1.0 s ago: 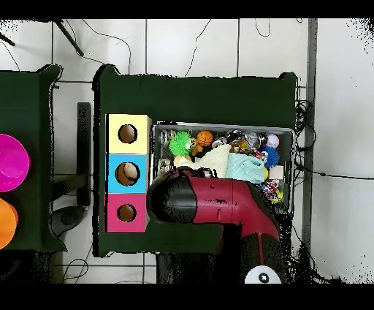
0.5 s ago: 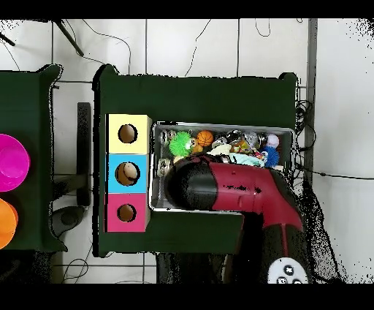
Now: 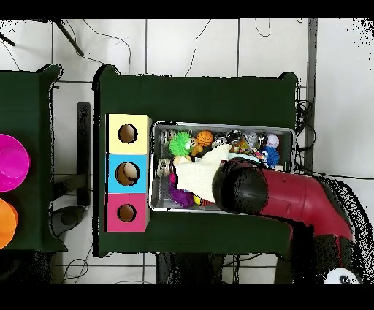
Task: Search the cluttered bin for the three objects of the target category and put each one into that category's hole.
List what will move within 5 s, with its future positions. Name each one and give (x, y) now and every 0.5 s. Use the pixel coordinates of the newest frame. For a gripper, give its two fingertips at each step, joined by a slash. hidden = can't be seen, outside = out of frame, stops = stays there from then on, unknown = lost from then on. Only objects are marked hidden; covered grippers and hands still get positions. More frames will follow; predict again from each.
colorful candy bag: hidden hidden hidden (272, 190) (272, 190) (272, 190) (272, 190) (272, 190) (274, 189) (277, 185) (278, 182)
gripper: (240, 164)/(255, 165) (243, 172)/(257, 172) (234, 173)/(247, 172) (227, 177)/(241, 176) (229, 193)/(242, 192) (238, 200)/(251, 198) (240, 203)/(252, 201) (238, 206)/(249, 203) (242, 207)/(253, 203) (248, 207)/(259, 204) (253, 208)/(265, 204)

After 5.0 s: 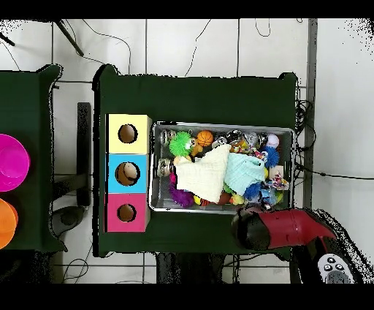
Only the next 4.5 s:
clear plastic package with blue contents: (267, 195) (267, 196) (266, 197) hidden hidden hidden hidden hidden (261, 200) (261, 204)
gripper: (252, 208)/(263, 204) (255, 205)/(267, 202) (248, 208)/(256, 200) (243, 192)/(252, 184) (244, 190)/(253, 183) (239, 197)/(246, 187) (238, 190)/(242, 178) (238, 187)/(238, 175) (240, 209)/(241, 196) (251, 229)/(252, 216)

